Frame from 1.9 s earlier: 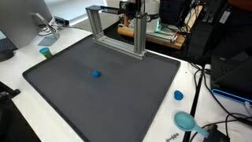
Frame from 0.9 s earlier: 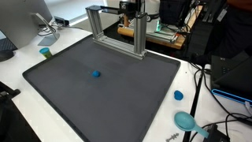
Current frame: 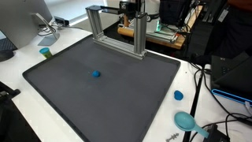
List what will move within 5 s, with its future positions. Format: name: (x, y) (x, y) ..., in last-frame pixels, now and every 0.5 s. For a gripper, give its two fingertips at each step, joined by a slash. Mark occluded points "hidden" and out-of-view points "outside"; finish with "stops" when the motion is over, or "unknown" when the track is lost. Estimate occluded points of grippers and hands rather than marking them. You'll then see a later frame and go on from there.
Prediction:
wooden roller with black grip block: (127, 21) (127, 21) (127, 21) (127, 21) (127, 21) (127, 21) (126, 21) (126, 21) (123, 22) (102, 24) (94, 30)
gripper: outside (117, 2)/(129, 4) (118, 3)/(130, 5) (120, 4)/(132, 6) (121, 6)/(130, 8) (121, 5)/(131, 7) (122, 6)/(132, 8) (122, 7)/(129, 8) (120, 6)/(126, 7) (99, 5)/(104, 7) (88, 15)/(92, 18)

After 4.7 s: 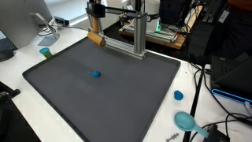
wooden roller with black grip block: (96, 24) (93, 32) (94, 45) (95, 57) (90, 58) (91, 58) (92, 55) (93, 51) (95, 53) (96, 56) (94, 57)
gripper: (92, 8)/(97, 10) (88, 16)/(92, 19) (88, 30)/(93, 33) (90, 43)/(95, 46) (85, 44)/(90, 47) (85, 44)/(90, 47) (89, 40)/(94, 43) (90, 36)/(95, 39) (92, 39)/(97, 41) (92, 43)/(97, 46) (91, 43)/(96, 46)

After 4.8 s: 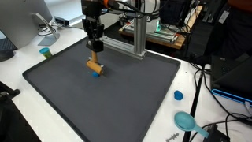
wooden roller with black grip block: (94, 56) (94, 58) (93, 59) (92, 60) (91, 62) (91, 62) (91, 63) (91, 63) (92, 63) stops
gripper: (91, 43)/(96, 46) (91, 44)/(96, 47) (90, 46)/(95, 48) (89, 46)/(94, 49) (87, 49)/(91, 52) (86, 51)/(90, 54) (87, 50)/(91, 53) (87, 50)/(92, 53) stops

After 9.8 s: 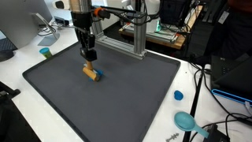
wooden roller with black grip block: (89, 65) (90, 65) (90, 65) (86, 67) (77, 68) (80, 45) (86, 52) (92, 59) (94, 62) (94, 63) (93, 64)
gripper: (85, 51)/(90, 55) (86, 51)/(91, 55) (86, 52)/(90, 55) (83, 54)/(87, 58) (72, 53)/(76, 56) (75, 28)/(80, 30) (88, 42)/(93, 44) (89, 46)/(94, 48) (92, 50)/(96, 53) stops

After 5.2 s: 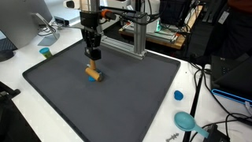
wooden roller with black grip block: (93, 64) (88, 67) (83, 73) (83, 64) (84, 55) (85, 48) (88, 44) (93, 40) (91, 41) (84, 47) (82, 52)
gripper: (90, 51)/(94, 54) (86, 54)/(91, 57) (82, 59)/(86, 62) (82, 49)/(88, 51) (78, 35)/(86, 38) (79, 37)/(88, 40) (78, 31)/(88, 31) (85, 28)/(94, 25) (83, 29)/(92, 26) (72, 32)/(81, 29) (73, 41)/(82, 38)

